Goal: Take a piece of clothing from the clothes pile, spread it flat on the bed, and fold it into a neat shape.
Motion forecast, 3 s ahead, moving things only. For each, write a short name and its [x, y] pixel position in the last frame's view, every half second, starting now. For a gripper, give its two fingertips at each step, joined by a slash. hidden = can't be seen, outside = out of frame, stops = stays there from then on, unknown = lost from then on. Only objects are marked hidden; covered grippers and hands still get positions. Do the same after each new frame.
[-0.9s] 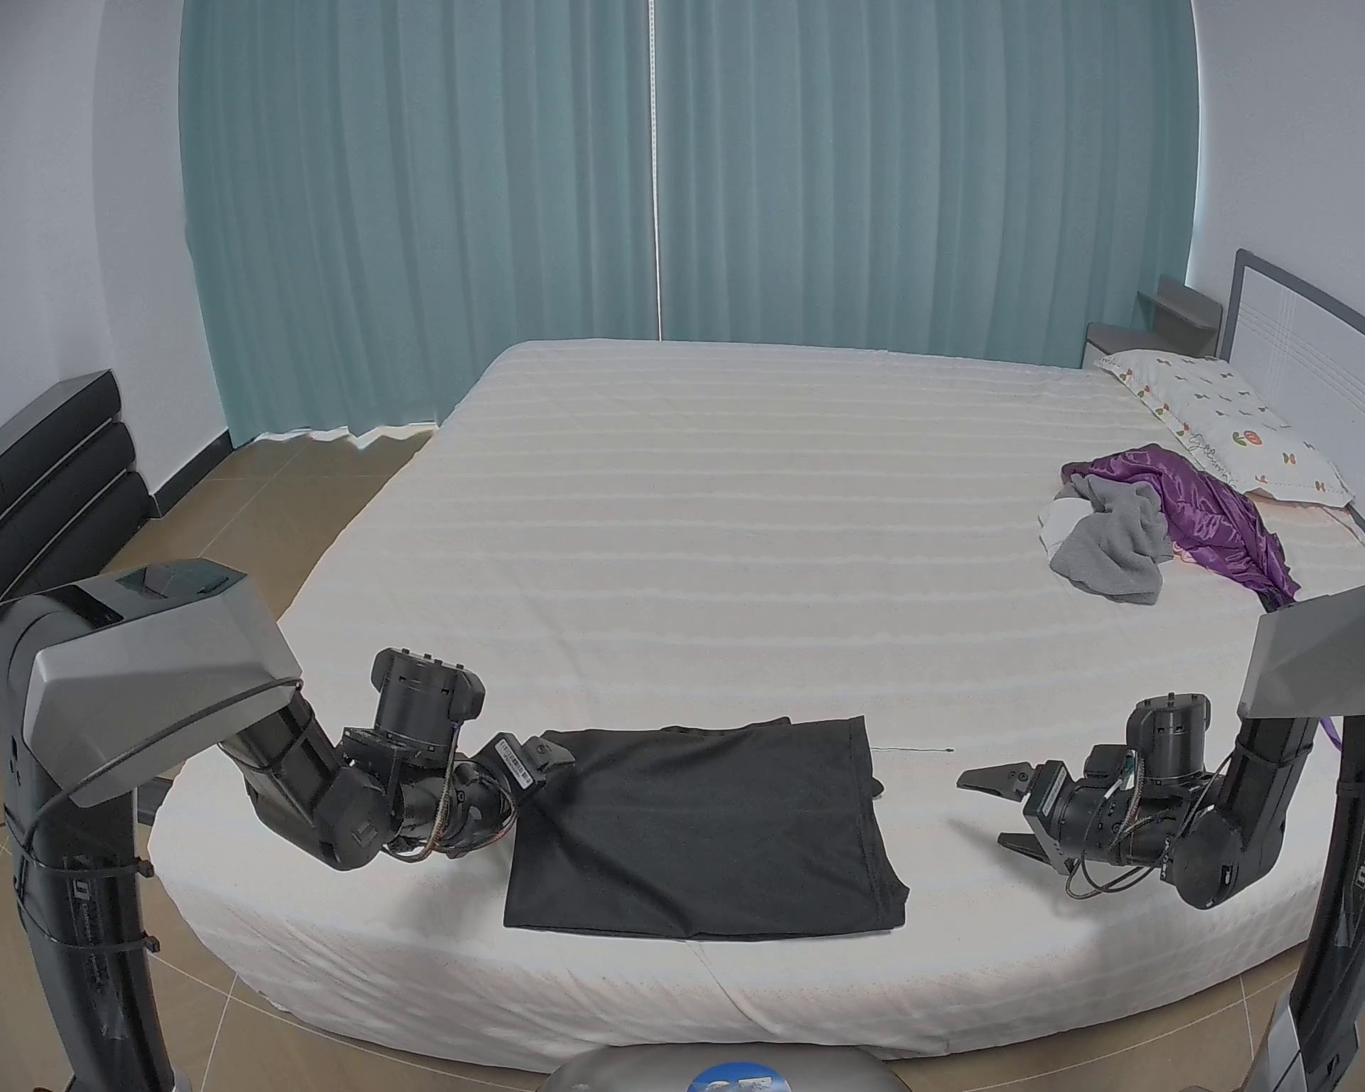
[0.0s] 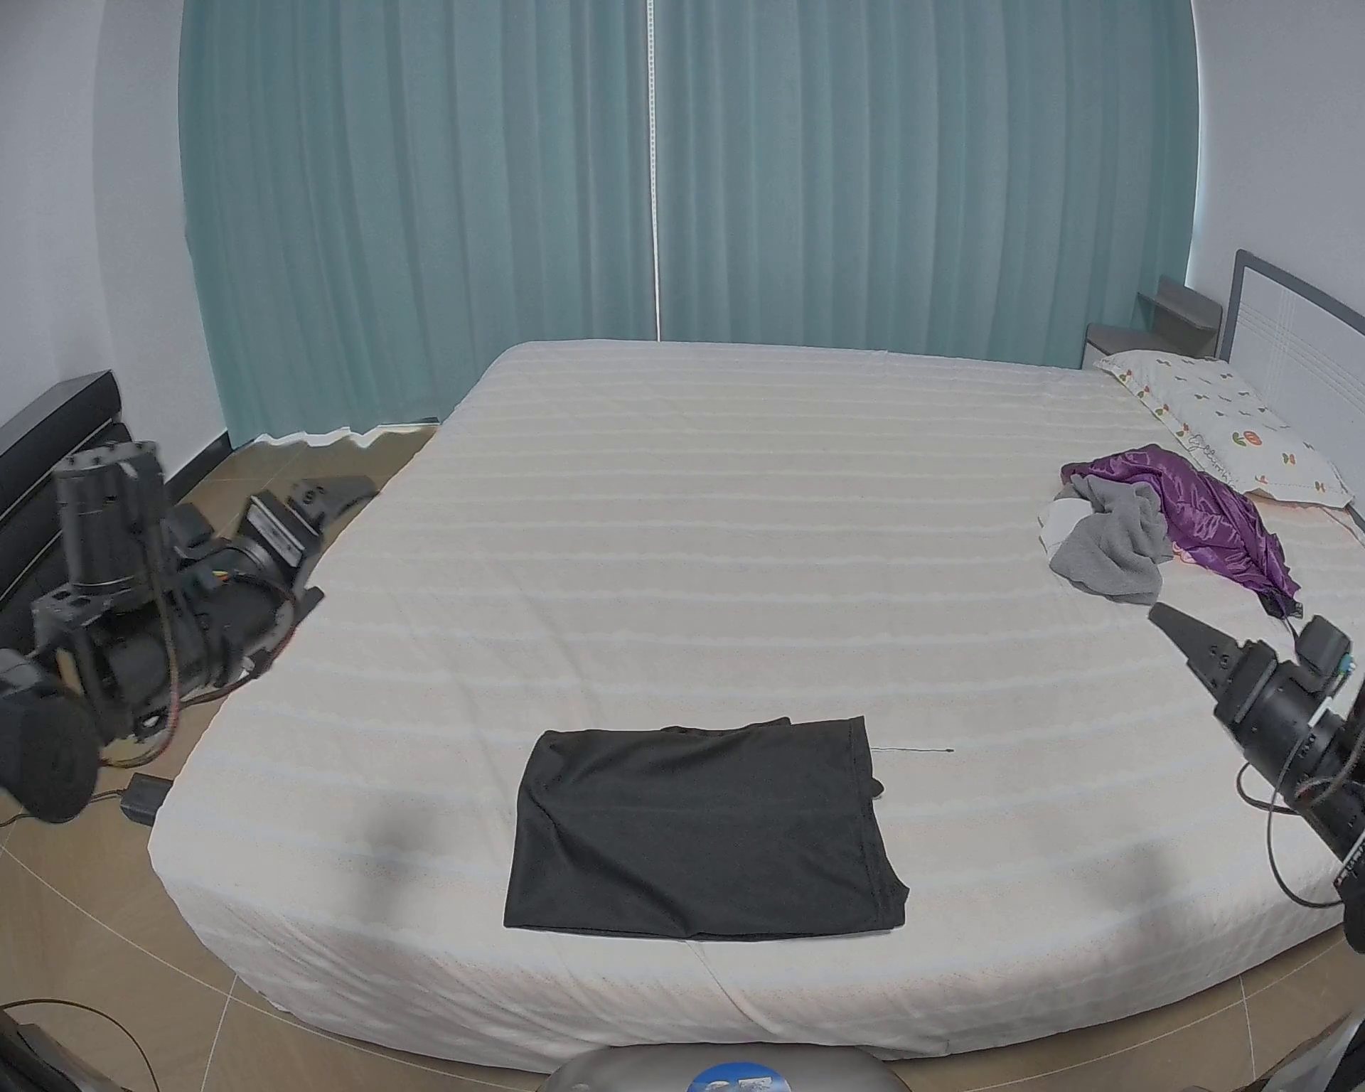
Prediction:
robot's left gripper: [317, 591]/[367, 488] [61, 573]/[105, 484] outside outside/[49, 870] [67, 897]/[165, 968] [37, 893]/[121, 927] [66, 909]/[162, 962]
robot's right gripper: [1155, 613]/[1190, 664] [1268, 731]/[1300, 724] [1295, 917]/[1360, 825] [1314, 884]/outside [1275, 926]/[1350, 875] stops

